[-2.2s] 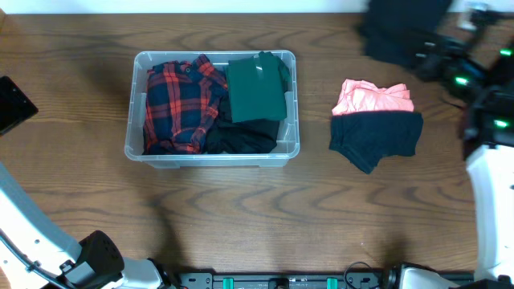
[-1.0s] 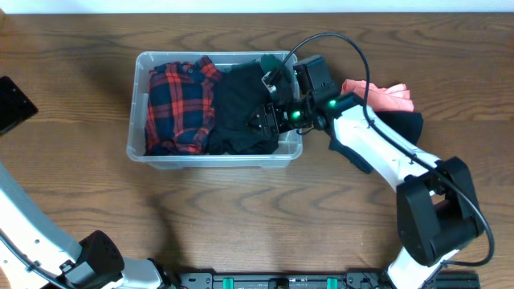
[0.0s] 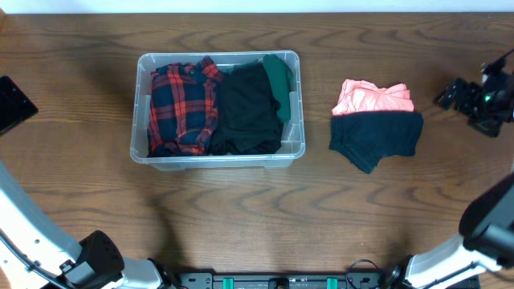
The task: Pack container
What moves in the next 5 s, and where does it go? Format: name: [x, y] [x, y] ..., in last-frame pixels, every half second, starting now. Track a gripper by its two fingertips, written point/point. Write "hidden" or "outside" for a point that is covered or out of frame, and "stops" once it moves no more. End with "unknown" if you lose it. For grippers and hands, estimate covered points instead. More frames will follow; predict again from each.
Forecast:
dark navy folded garment: [375, 138] [372, 138] [369, 139] [362, 138] [364, 71] [245, 70] [216, 92] [217, 114] stops
pink garment: [373, 107] [372, 107] [372, 107] [369, 106] [368, 106] [368, 106] [368, 106] [368, 106] [368, 106] [365, 106] [360, 97]
robot's right gripper: [434, 101]/[466, 121] [392, 124]/[408, 132] [392, 136]/[416, 145] [380, 139]/[387, 141] [383, 80]/[387, 80] [262, 58]/[263, 55] [234, 115]/[238, 114] [265, 98]/[292, 88] [410, 68]/[446, 81] [389, 96]/[409, 109] [377, 105]/[378, 105]

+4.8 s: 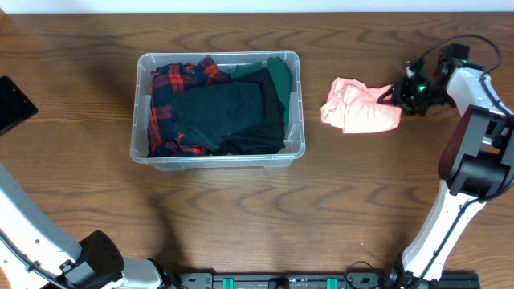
black garment: [251, 112] [251, 112] [251, 112] [251, 114] [251, 117] [251, 118] [251, 118] [252, 118] [253, 118] [251, 121] [251, 125]
pink garment: [360, 107] [353, 82] [251, 56] [231, 70] [211, 84] [196, 95] [187, 100] [190, 99] [200, 94] stops
robot's right gripper: [379, 101]/[384, 104] [372, 52]/[373, 53] [239, 52]/[240, 51] [213, 76]/[214, 76] [219, 85]/[229, 84] [227, 61]/[237, 53] [201, 111]/[204, 109] [205, 106]/[209, 103] [247, 74]/[250, 72] [246, 96]/[249, 94] [215, 37]/[216, 36]

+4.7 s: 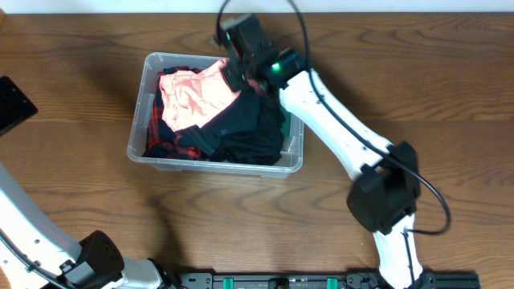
robot's right gripper: [229, 60]/[230, 59] [225, 99]/[225, 99] [199, 53]/[199, 53] [195, 84]/[195, 84] [199, 110]/[200, 109] [222, 58]/[249, 35] [307, 16]/outside [453, 28]/outside [502, 74]/outside [424, 108]/[481, 108] [406, 154]/[460, 153]

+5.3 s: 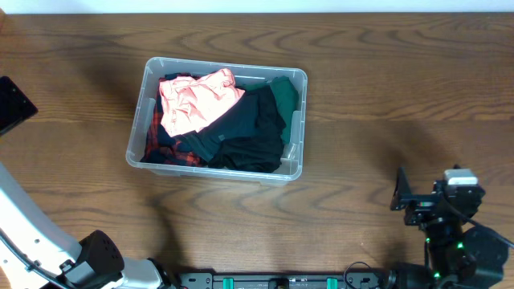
robot's left gripper: outside/[18, 111] outside/[18, 111] outside/[18, 111] outside/[18, 111] outside/[18, 111] outside/[25, 116] outside/[60, 149] [65, 172]/[111, 147] [89, 183]/[132, 164] [98, 187]/[139, 169] [113, 194]/[150, 176]
robot's right gripper: [399, 167]/[451, 166] [382, 180]/[427, 179] [374, 184]/[417, 182] stops

